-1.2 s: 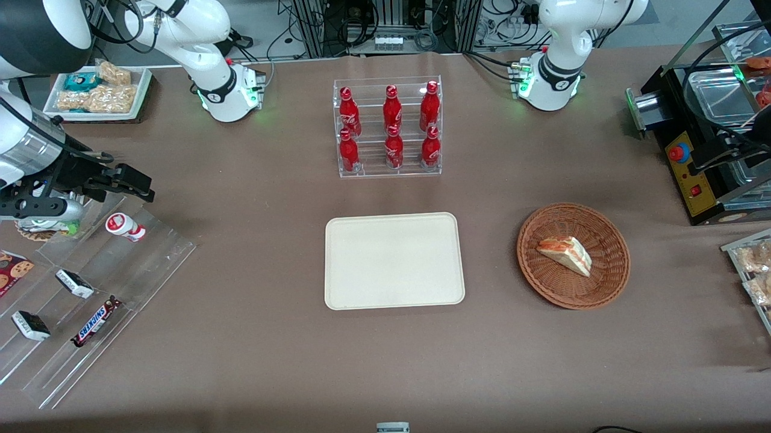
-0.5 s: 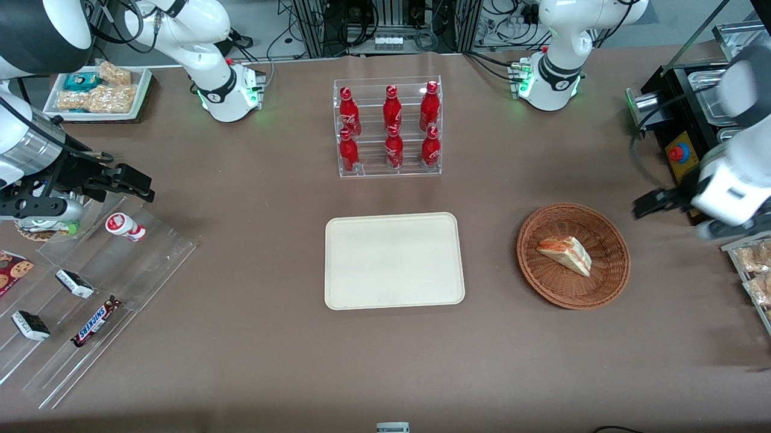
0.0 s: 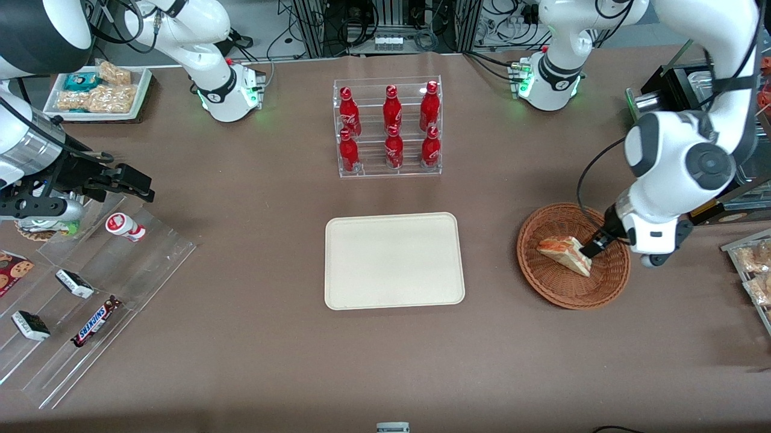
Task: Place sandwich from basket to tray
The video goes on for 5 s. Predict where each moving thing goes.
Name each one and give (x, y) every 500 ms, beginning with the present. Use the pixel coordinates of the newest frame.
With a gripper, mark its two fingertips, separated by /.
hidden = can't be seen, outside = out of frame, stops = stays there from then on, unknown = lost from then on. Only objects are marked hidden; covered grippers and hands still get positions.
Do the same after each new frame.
triangular sandwich: (566, 254) (563, 254) (559, 254) (556, 254) (452, 255) (402, 255) (395, 253) stops
gripper: (584, 252)/(607, 228) (565, 260)/(583, 234) (561, 259)/(573, 241) (558, 248)/(565, 241) (430, 233)/(436, 232) (399, 240)/(404, 239) (384, 242)/(406, 240) (443, 255)/(482, 239) (588, 221)/(631, 202) (666, 175)/(715, 168) (664, 196)/(718, 193)

